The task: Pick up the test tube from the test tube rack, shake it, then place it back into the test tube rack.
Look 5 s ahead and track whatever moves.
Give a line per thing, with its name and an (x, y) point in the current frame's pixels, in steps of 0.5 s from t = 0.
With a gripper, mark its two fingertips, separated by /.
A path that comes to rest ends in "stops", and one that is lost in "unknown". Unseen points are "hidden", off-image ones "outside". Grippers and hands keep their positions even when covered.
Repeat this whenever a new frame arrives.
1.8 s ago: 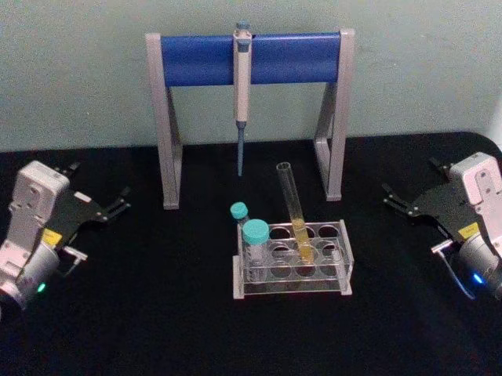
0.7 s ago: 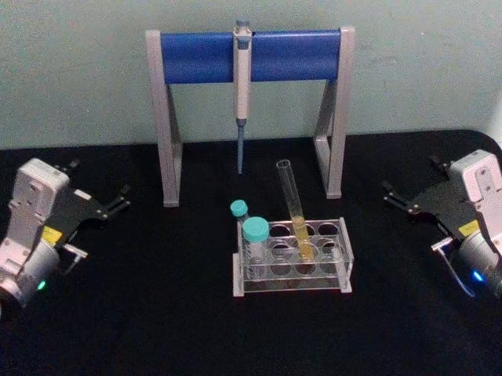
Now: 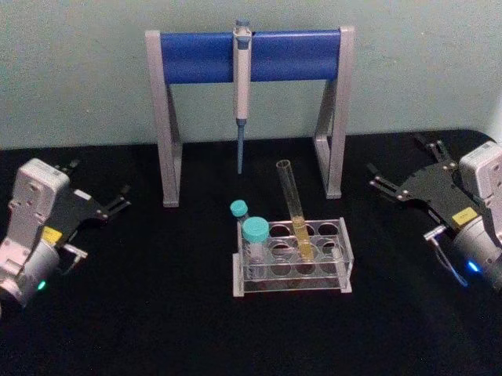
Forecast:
glass test tube with yellow liquid: (296, 214) (296, 214) (296, 214) (296, 214) (296, 214) (296, 214) (296, 214) (296, 212) (297, 211) (303, 191) (318, 158)
robot's right gripper: (377, 174)/(422, 147) (329, 183)/(370, 146) (292, 195)/(331, 159) (279, 206)/(317, 172) (275, 210)/(312, 179) (275, 209)/(312, 178) (277, 206)/(309, 180) (286, 199)/(301, 187) (290, 197)/(299, 190) (294, 186)/(303, 179) (323, 135)/(332, 128)

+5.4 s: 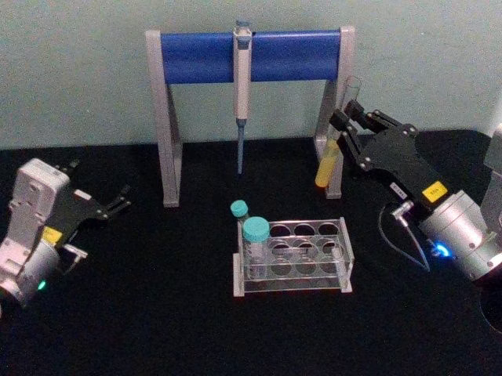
glass test tube with yellow liquid: (337, 132) (337, 134) (323, 162) (354, 162) (349, 150) (335, 154) (355, 165) (362, 152) (326, 147) (334, 180) (367, 158)
robot's right gripper: (339, 121)/(350, 114) (339, 122)/(350, 115) (327, 143)/(335, 136) (363, 154)/(372, 146) (355, 122)/(366, 114) (331, 134)/(339, 127) (363, 156)/(370, 148) (373, 126)/(383, 119) (330, 126)/(339, 119) (336, 168)/(343, 158) (374, 150)/(382, 141)

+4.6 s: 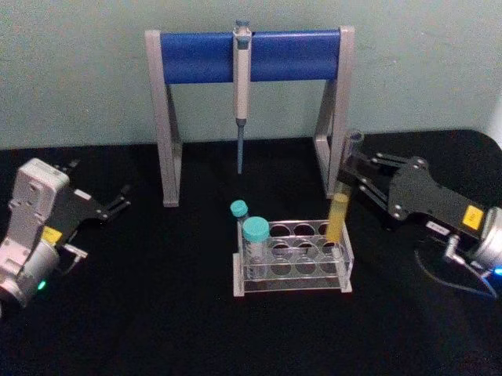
glass test tube with yellow liquid: (344, 186) (373, 151) (358, 160) (344, 169) (334, 175) (326, 179) (320, 185) (314, 194) (308, 202) (304, 207) (303, 210)
robot's right gripper: (345, 175)/(351, 165) (373, 141)/(381, 132) (341, 119)/(349, 111) (334, 149)/(341, 140) (339, 164)/(346, 155) (330, 165)/(337, 156) (320, 173)/(326, 164) (311, 181)/(317, 173) (306, 190)/(312, 182) (302, 198)/(308, 190) (300, 203)/(306, 195)

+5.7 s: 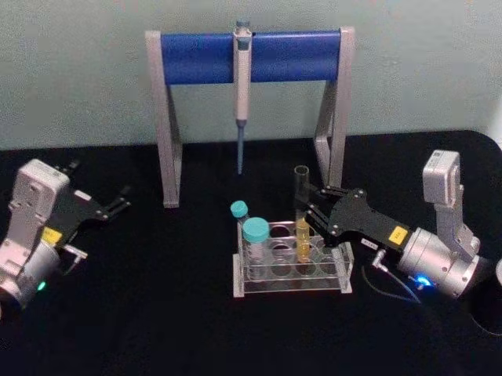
robot's right gripper: (300, 203)/(306, 195) (300, 203)/(306, 195) (293, 210)/(310, 189) (288, 217)/(316, 183) (293, 203)/(323, 167) (357, 140)/(404, 120) (368, 191)/(413, 178) stops

